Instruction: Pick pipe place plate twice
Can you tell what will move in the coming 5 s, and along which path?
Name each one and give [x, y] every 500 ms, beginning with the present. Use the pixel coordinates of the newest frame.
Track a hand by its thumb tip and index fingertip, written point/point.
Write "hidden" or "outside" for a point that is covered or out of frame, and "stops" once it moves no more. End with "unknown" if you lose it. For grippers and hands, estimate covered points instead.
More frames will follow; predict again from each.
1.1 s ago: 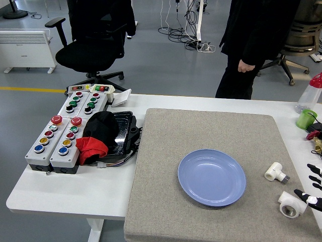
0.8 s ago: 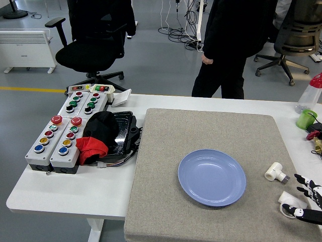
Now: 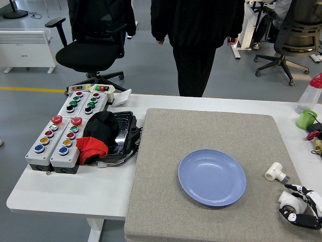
large white pipe tee fitting: [292, 203] [294, 201] [278, 182] [233, 171] [201, 173] [199, 177] stops
white pipe valve with metal end: [276, 173] [276, 173] [276, 173] [276, 173] [276, 173] [276, 173] [276, 173] [276, 173] [276, 173] [276, 171] [262, 163]
black and white robot hand: [280, 210]/[285, 186] [281, 207]/[283, 185] [266, 189]/[268, 166] [222, 179]/[222, 156] [192, 181]/[191, 155] [188, 184]/[190, 149] [226, 164]/[234, 128] [255, 170]/[264, 140] [264, 176]/[271, 150] [265, 174]/[269, 153] [252, 165]/[254, 148]
human hand, black sleeve on the left: [228, 44]/[232, 44] outside outside outside [127, 32]/[125, 34] [131, 37]/[128, 38] [155, 39]/[152, 40] [196, 56]/[193, 57] [217, 72]/[213, 73] [223, 73]/[219, 73] [242, 76]/[239, 75]
human hand, black sleeve on the right: [163, 43]/[160, 44] [152, 42]/[155, 44] [157, 46]/[160, 47] [159, 50]/[162, 50] [176, 43]/[179, 43] [189, 36]/[191, 37] [212, 37]/[215, 38] outside outside [277, 62]/[279, 63] outside

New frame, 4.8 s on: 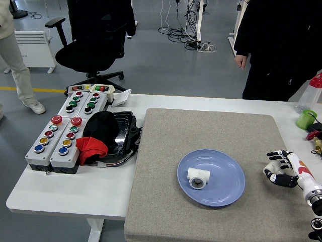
large white pipe tee fitting: [198, 178] [198, 178] [198, 178] [198, 178] [198, 178] [198, 178] [198, 178] [198, 178] [198, 178] [199, 178] [207, 175]
white pipe valve with metal end: [275, 169] [246, 160] [227, 175] [223, 180] [223, 180] [223, 180] [223, 180] [223, 180] [223, 180] [224, 181] [226, 181]
black and white robot hand: [265, 170]/[267, 154] [236, 163]/[236, 145] [218, 180]/[215, 159] [216, 186]/[215, 150] [244, 142]/[256, 112] outside outside outside outside outside outside
human hand, black sleeve on the left: [243, 69]/[240, 68] [245, 84]/[242, 82] [262, 85]/[259, 84] [272, 79]/[270, 78] [248, 70]/[245, 70] [240, 74]/[237, 72] [234, 86]/[228, 90] [229, 109]/[222, 114] [227, 145]/[219, 150] [228, 165]/[216, 184] [231, 172]/[221, 190]
human hand, black sleeve on the right: outside outside outside outside outside outside outside [301, 85]/[304, 87] [298, 82]/[301, 83] [300, 78]/[303, 79] outside

